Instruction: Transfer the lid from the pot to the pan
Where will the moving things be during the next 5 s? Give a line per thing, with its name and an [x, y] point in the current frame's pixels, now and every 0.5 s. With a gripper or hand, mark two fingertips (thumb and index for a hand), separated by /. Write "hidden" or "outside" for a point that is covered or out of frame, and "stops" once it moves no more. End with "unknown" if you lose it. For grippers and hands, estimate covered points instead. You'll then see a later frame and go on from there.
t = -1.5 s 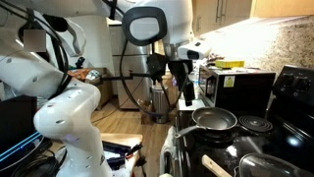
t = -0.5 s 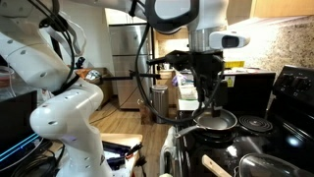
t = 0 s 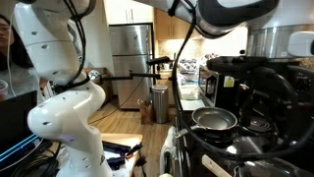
gripper: [275, 152]/[246, 128] outside/[281, 151] outside/[289, 160] outside/[273, 159] outside/[270, 153] outside/[279, 156] outside/[288, 163] outside/[285, 175] outside outside outside

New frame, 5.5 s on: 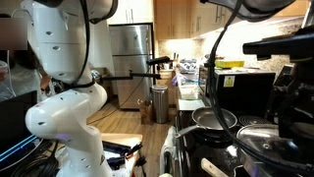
glass lid with metal rim: [285, 149] [270, 122] [241, 107] [222, 105] [216, 107] [214, 112] [210, 112] [211, 113] [212, 114] [213, 116] [214, 117]
human hand on the left: [2, 70]/[6, 74] [23, 67]/[32, 70] [31, 67]/[39, 71] [14, 70]/[22, 73] [1, 76]/[6, 80] [10, 77]/[18, 80] [15, 77]/[23, 80] [14, 80]/[23, 83] [14, 83]/[22, 85] stops
gripper: [305, 161]/[285, 146] [274, 113]/[259, 107] [239, 101]/[228, 98] [218, 100]/[209, 97] [217, 103]/[208, 100] [216, 107]/[208, 104] [212, 108]/[205, 106] [212, 109]/[204, 107] [214, 111]/[206, 109] [215, 112]/[207, 111] [218, 113]/[208, 111]

